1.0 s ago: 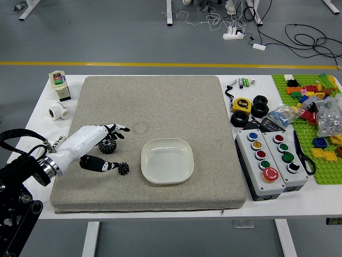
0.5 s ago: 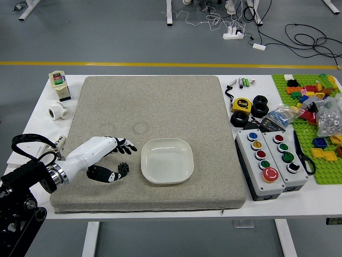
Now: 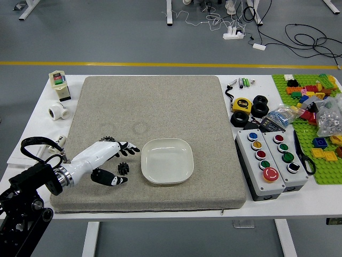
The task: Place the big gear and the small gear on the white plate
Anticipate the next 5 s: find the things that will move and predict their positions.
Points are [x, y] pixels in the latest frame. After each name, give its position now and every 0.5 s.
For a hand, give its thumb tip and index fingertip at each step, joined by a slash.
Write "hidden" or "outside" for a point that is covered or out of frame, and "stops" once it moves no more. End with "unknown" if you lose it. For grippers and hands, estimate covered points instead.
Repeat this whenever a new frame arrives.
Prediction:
small black gear: [123, 169] [123, 169] [122, 170] [125, 158] [161, 158] [189, 163] [183, 164] stops
big black gear: [107, 145] [107, 145] [107, 145] [107, 145] [107, 145] [107, 145] [107, 145] [107, 145] [111, 143] [132, 139] [159, 147]
white and black robot hand: [127, 179]/[139, 151] [125, 184]/[137, 156] [122, 177]/[129, 164] [126, 165]/[132, 154] [164, 166]/[169, 156] [171, 168]/[171, 120] [136, 152]/[136, 110] [119, 158]/[121, 126] [115, 153]/[121, 136] [137, 149]/[143, 134] [163, 159]/[170, 144]

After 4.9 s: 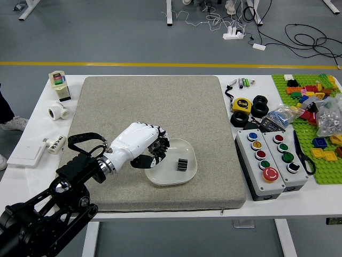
big black gear: [158, 146] [162, 152] [164, 154] stops
white and black robot hand: [163, 156]/[169, 145] [165, 169]/[173, 141] [153, 150]/[153, 113] [112, 114]/[98, 85] [61, 96]/[59, 87] [41, 92]/[53, 94] [46, 92]/[60, 95] [58, 94]/[71, 97] [62, 96]/[73, 98] [59, 97]/[71, 98] [56, 97]/[70, 98]

